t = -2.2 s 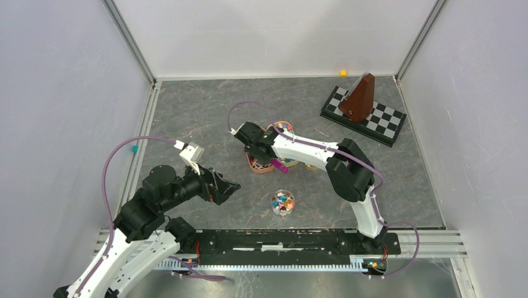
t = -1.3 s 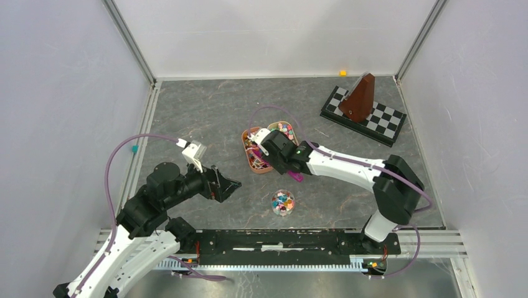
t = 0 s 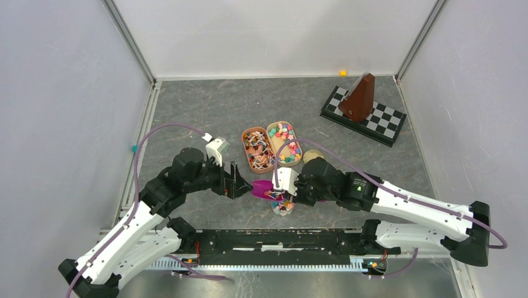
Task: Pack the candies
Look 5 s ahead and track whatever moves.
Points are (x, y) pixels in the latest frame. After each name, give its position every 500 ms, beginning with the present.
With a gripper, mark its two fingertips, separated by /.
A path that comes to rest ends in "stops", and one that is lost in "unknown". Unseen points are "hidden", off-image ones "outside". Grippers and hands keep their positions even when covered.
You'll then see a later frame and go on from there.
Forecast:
magenta plastic scoop: (281, 192) (282, 192) (285, 193) (291, 195) (307, 202) (316, 204) (318, 200) (325, 181) (334, 167) (339, 167) (341, 166)
robot's right gripper: (289, 197)/(290, 191) (289, 197)/(289, 190) (291, 197)/(292, 190) (297, 199)/(298, 192) (312, 208)/(314, 202) (316, 209)/(318, 203) (318, 205)/(321, 199) (325, 178)/(330, 174) (335, 167)/(340, 164) (339, 170)/(344, 169) (341, 168)/(346, 168)

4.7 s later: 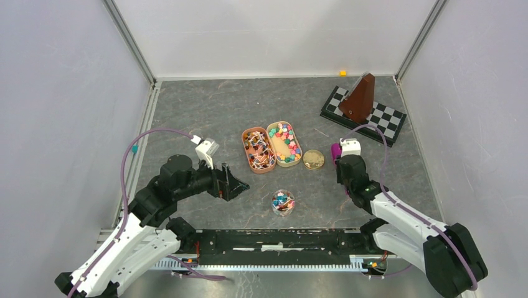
round gold lid: (314, 160) (314, 160) (314, 160) (314, 160) (314, 160) (314, 160) (314, 160) (314, 160) (313, 159) (306, 166) (291, 185)
robot's right gripper: (340, 169)/(345, 168) (337, 168)/(349, 167) (334, 159)/(353, 157) (318, 151)/(340, 144) (306, 163)/(325, 154) (303, 162)/(322, 153) (305, 160)/(324, 152) (304, 161)/(321, 154) (306, 158)/(323, 151) (295, 168)/(311, 156) (283, 190)/(297, 175)

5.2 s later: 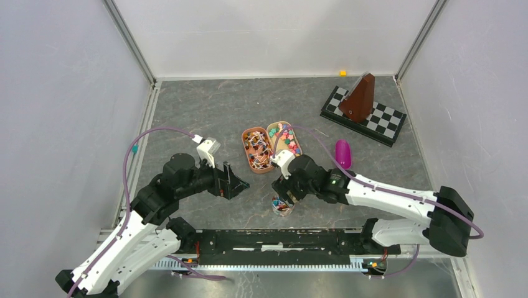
robot's left gripper: (232, 177)/(248, 184) (231, 178)/(248, 185) (231, 178)/(248, 185) (231, 178)/(248, 185) (231, 178)/(248, 185) (231, 178)/(248, 185) (235, 182)/(251, 189) (243, 193)/(260, 205) (256, 205)/(273, 221) (260, 204)/(277, 220) (271, 202)/(289, 217)
robot's right gripper: (281, 197)/(294, 181) (277, 205)/(290, 188) (275, 206)/(288, 189) (275, 207)/(288, 190) (275, 208)/(289, 190) (274, 205)/(288, 186) (281, 197)/(297, 179) (296, 189)/(314, 173) (298, 192)/(315, 177) (300, 188)/(317, 173) (302, 188)/(320, 173)

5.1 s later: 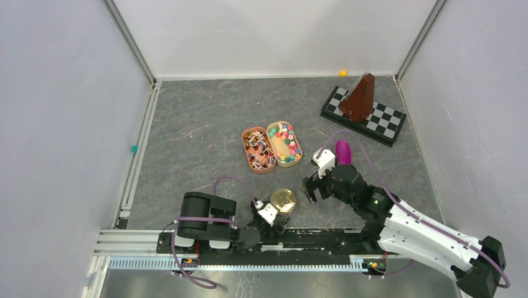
robot's left gripper: (272, 202)/(290, 217) (275, 197)/(291, 211) (280, 197)/(294, 211) stops
robot's right gripper: (302, 188)/(319, 173) (296, 190)/(310, 175) (289, 191)/(296, 183) (288, 186)/(292, 181) (289, 189)/(291, 186) (294, 192)/(295, 191) (300, 209)/(301, 208) (295, 193)/(299, 187) (285, 185)/(289, 181) (285, 189)/(287, 185) (293, 193)/(295, 191)

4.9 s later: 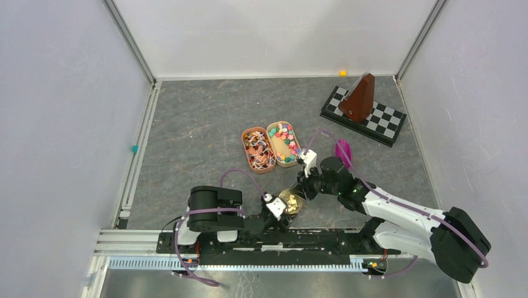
robot's right gripper: (290, 191)/(292, 189) (299, 200)/(300, 198) (301, 203)/(304, 199) (290, 187)/(294, 182) (284, 186)/(288, 182) (285, 191)/(288, 187) (293, 194)/(295, 192) (301, 206)/(302, 204) (297, 193)/(303, 187) (288, 189)/(292, 184) (287, 191)/(290, 187)

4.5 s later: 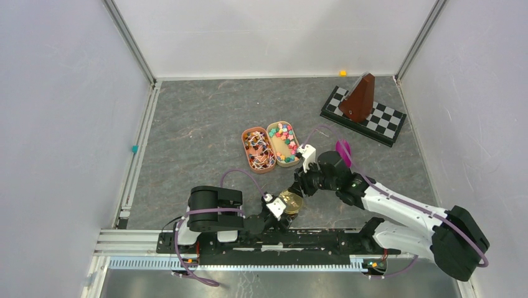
round gold lid: (290, 202) (290, 202) (290, 202) (289, 201) (288, 197) (289, 192) (290, 187) stops
clear candy jar: (290, 204) (290, 204) (290, 204) (289, 204) (288, 201) (289, 195) (290, 190) stops
robot's left gripper: (283, 197)/(297, 213) (283, 197)/(297, 213) (283, 197)/(297, 213) (282, 198)/(296, 213) (281, 195)/(295, 210) (282, 188)/(297, 202) (282, 183)/(298, 199) (277, 190)/(292, 206) (268, 192)/(284, 209) (267, 175)/(285, 192) (250, 145)/(272, 157)
robot's right gripper: (288, 189)/(293, 184) (287, 190)/(290, 187) (293, 193)/(295, 191) (299, 200)/(300, 199) (305, 208)/(306, 206) (307, 192)/(311, 189) (307, 191)/(312, 186) (306, 186)/(315, 178) (304, 181)/(323, 165) (311, 163)/(334, 151) (315, 151)/(340, 142)

